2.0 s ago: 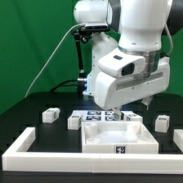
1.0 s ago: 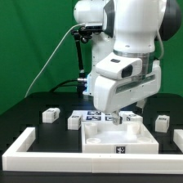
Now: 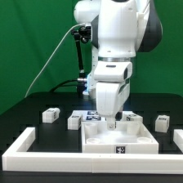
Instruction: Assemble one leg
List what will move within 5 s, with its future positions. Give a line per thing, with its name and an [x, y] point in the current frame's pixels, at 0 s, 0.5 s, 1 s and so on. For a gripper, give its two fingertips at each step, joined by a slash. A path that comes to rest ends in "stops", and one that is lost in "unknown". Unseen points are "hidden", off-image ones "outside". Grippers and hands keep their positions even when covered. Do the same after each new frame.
white square tabletop: [118, 138] [118, 138] [118, 138] [118, 138] [118, 138] [118, 139] [119, 139] [136, 143] [149, 144] stops
gripper: [112, 129]/[118, 120] [109, 130]/[110, 121] [112, 131]/[107, 122] [108, 132]/[104, 123] [105, 133]/[103, 127] [104, 130]/[103, 129] [105, 130]/[104, 130] [120, 134]/[120, 133] [133, 136]/[133, 135] [133, 137]/[132, 134] [134, 141]/[131, 130]

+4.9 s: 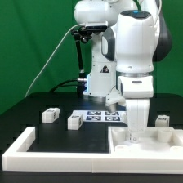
gripper: [134, 141]/[131, 130] [135, 136]/[133, 126] [137, 120]/[137, 112] [132, 120]/[143, 113] [135, 119]/[156, 115] [139, 117]/[163, 117] [149, 115]/[171, 118] [147, 116]/[171, 116] [145, 115]/[169, 116] [152, 118]/[175, 119] [153, 123]/[177, 124]

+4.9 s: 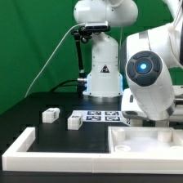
white table leg with tags: [162, 123] [163, 123] [164, 123] [161, 114] [160, 110] [161, 108] [164, 108] [172, 108] [178, 107] [175, 111] [174, 118]
gripper: [153, 122]/[176, 123] [158, 124]/[172, 124] [160, 124]/[171, 124] [157, 114]/[168, 114] [155, 109]/[166, 109] [152, 110]/[163, 110] [157, 107]/[170, 106] [172, 101]/outside [172, 104]/outside [167, 111]/[180, 110] [167, 112]/[180, 112]

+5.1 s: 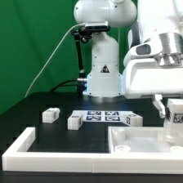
white table leg with tags: [174, 120] [180, 127] [181, 133] [181, 133] [181, 133] [181, 133] [181, 133] [181, 133] [181, 134] [180, 134] [176, 133]
gripper: [168, 116]/[181, 116] [174, 124]/outside [175, 130]/outside [174, 130]/outside [166, 131]/outside [168, 125]/outside [168, 124]/outside [162, 126]/outside [164, 127]/outside [168, 126]/outside [168, 124]/outside

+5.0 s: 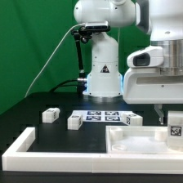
gripper: [168, 124]/outside [175, 123]/outside [172, 122]/outside [168, 124]/outside [167, 126]/outside [166, 127]/outside [174, 126]/outside [170, 125]/outside [171, 125]/outside [177, 124]/outside [170, 123]/outside

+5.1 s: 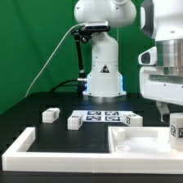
gripper: [170, 123]/outside [165, 124]/outside [164, 126]/outside [172, 126]/outside [173, 126]/outside [172, 125]/outside [178, 125]/outside [176, 124]/outside [167, 125]/outside [164, 126]/outside [170, 127]/outside

